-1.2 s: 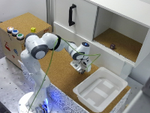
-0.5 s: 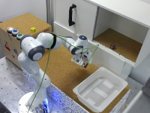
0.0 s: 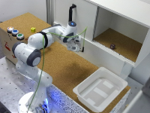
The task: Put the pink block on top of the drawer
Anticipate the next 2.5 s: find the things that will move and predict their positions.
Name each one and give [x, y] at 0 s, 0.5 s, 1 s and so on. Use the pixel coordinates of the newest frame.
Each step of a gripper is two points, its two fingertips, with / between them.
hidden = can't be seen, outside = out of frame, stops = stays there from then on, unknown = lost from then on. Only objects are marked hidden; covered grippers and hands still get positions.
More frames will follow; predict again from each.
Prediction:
pink block: hidden [56, 36] [48, 29] [46, 26] hidden hidden
gripper: [73, 47]/[70, 47] [58, 34]/[55, 35] [50, 28]/[47, 29] [48, 25]/[46, 26] [44, 24]/[42, 26] [41, 23]/[39, 25]

